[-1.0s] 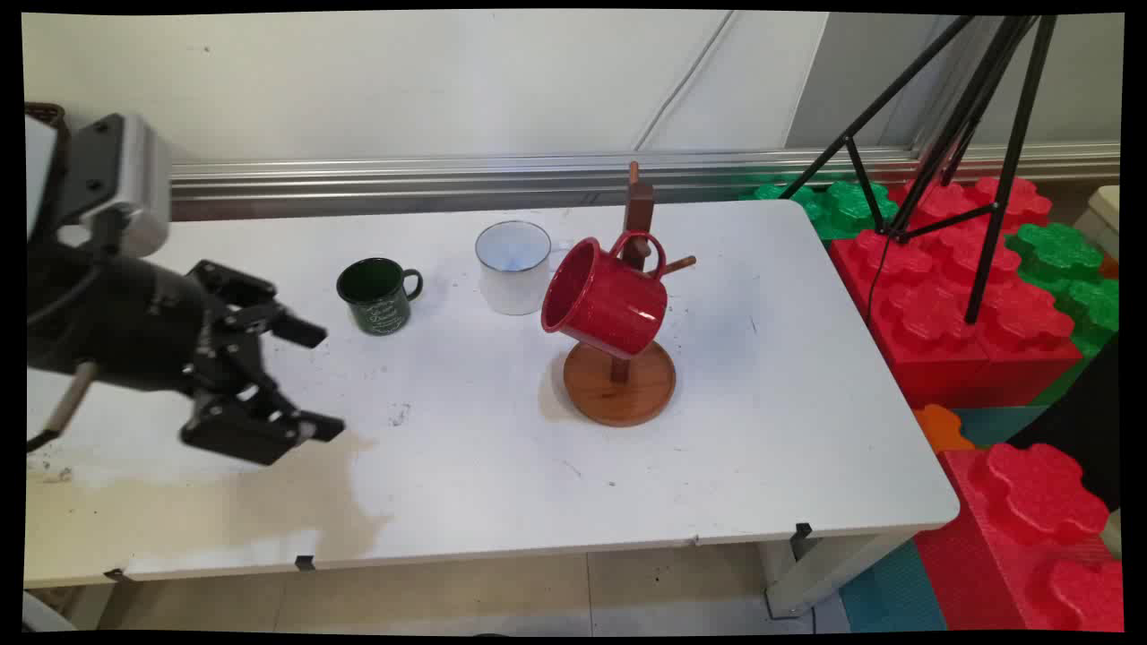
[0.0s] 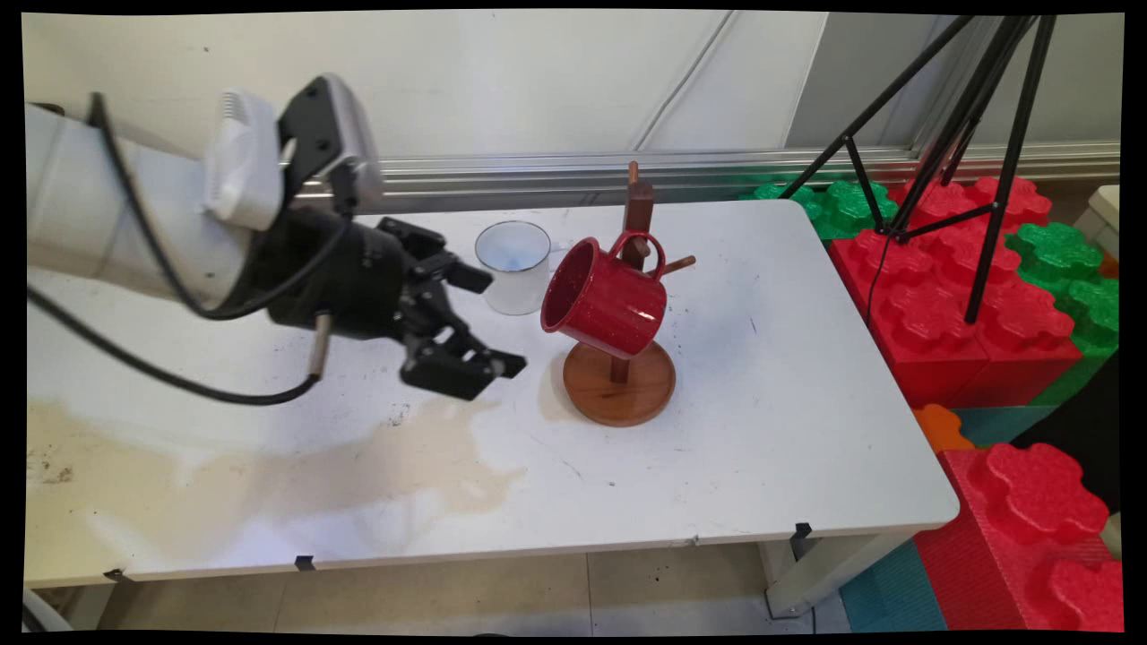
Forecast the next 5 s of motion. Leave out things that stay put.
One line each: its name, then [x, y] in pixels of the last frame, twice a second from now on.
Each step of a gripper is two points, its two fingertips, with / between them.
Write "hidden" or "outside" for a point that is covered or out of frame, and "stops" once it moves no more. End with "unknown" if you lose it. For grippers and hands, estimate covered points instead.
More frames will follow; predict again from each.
red mug: [606, 296] [606, 296] [606, 295] [609, 294] [611, 292] [611, 290] [610, 292] [622, 309] [590, 331] [489, 339] [424, 333]
black robot gripper: [523, 366]/[491, 281] [570, 360]/[538, 280] [612, 354]/[581, 281] [620, 347]/[594, 293] [628, 340]/[608, 304] [632, 335]/[617, 314] [629, 339]/[613, 318] [638, 361]/[623, 339] [603, 387]/[589, 364] [496, 392]/[486, 371] [429, 381]/[421, 361]

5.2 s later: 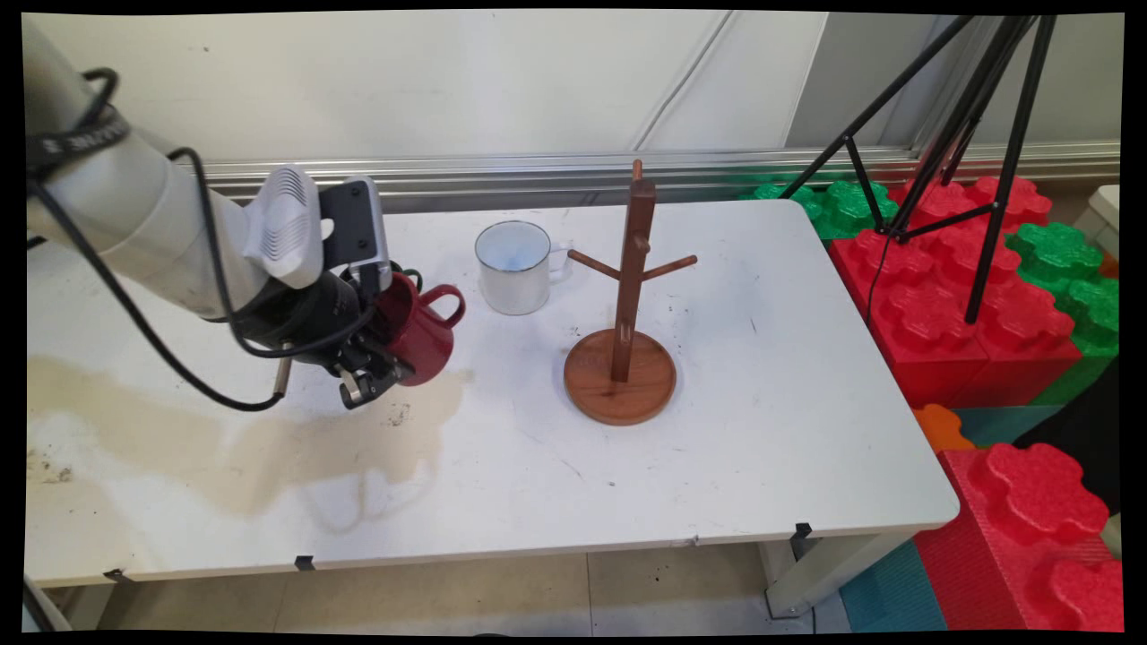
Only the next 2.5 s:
red mug: [405, 328] [388, 349] [369, 374] [361, 389] stops
black robot gripper: [410, 373]/[403, 355] [392, 391]/[386, 374] [369, 415]/[365, 399] [358, 429]/[357, 413] stops

